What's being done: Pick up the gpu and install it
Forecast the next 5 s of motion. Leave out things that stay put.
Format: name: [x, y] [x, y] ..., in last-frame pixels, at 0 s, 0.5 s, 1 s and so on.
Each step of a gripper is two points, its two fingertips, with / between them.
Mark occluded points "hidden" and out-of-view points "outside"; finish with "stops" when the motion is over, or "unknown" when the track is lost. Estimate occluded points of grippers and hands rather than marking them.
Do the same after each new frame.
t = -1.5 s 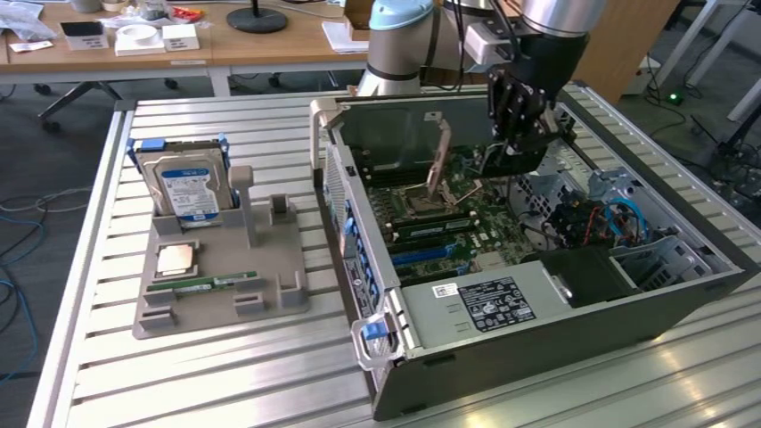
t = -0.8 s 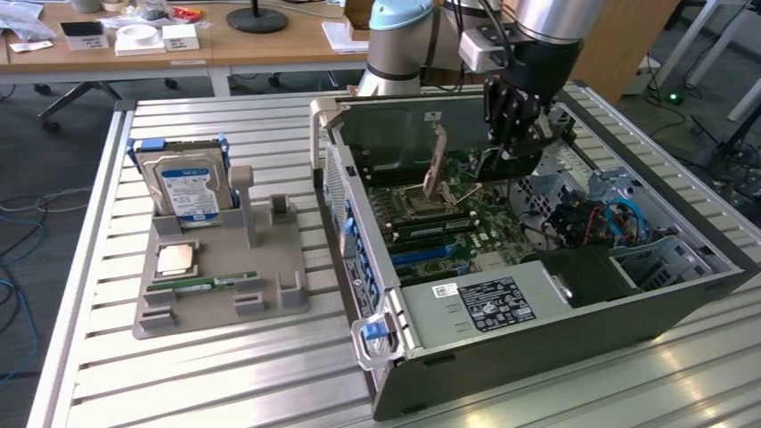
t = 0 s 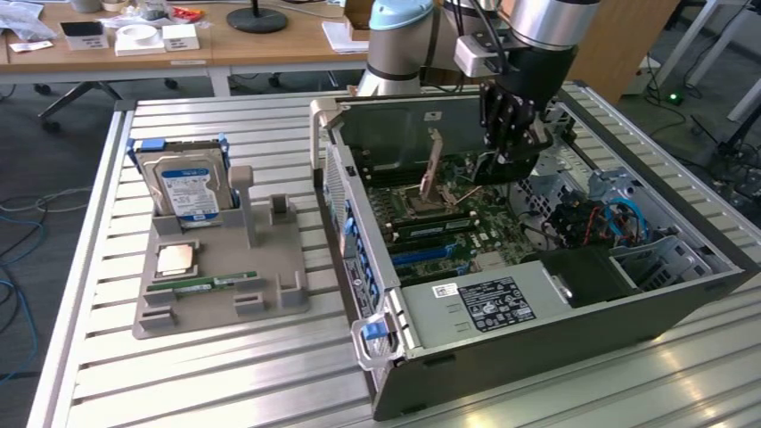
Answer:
gripper: [489, 161]/[494, 169] [488, 161]/[493, 170] [485, 162]/[490, 170] [484, 162]/[489, 170] [484, 162]/[489, 170] [484, 163]/[489, 171] [482, 165]/[488, 174] [481, 169]/[486, 177] stops

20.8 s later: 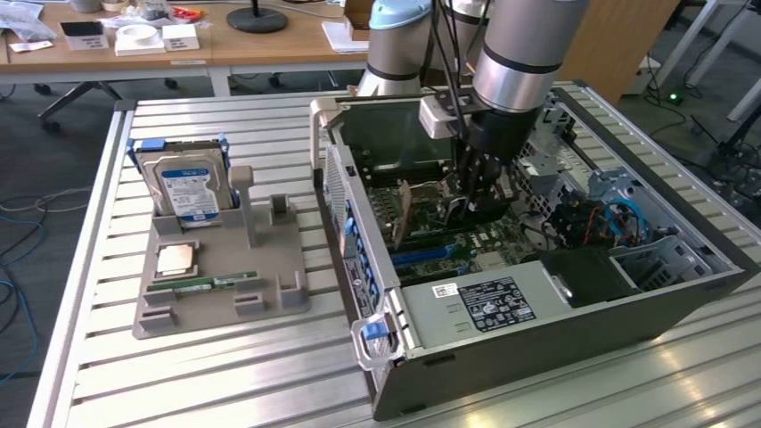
black graphics card with metal bracket: [455, 212] [455, 212] [455, 212] [453, 214] [452, 216] [450, 218] [447, 220] stops
gripper: [461, 205]/[466, 214] [461, 205]/[466, 214] [461, 205]/[466, 214] [460, 207]/[465, 216] [458, 209]/[463, 218] [455, 210]/[460, 220] [452, 213]/[457, 222] stops

